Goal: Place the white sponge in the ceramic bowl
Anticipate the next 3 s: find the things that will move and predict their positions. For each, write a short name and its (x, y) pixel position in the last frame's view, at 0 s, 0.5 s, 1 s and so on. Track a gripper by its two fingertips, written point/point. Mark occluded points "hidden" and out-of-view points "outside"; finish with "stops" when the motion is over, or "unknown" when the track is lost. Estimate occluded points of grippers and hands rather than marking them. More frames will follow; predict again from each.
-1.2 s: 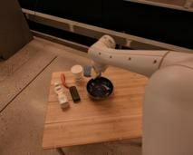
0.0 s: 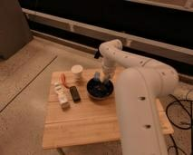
white sponge: (102, 77) (100, 72) (100, 71) (100, 74) (101, 80) (102, 83) (101, 82)
robot's right gripper: (104, 78)/(105, 78) (102, 75)/(103, 75) (104, 73)/(105, 73) (105, 78)/(106, 78) (105, 82)/(106, 81) (104, 89)/(110, 82) (99, 89)/(111, 78)

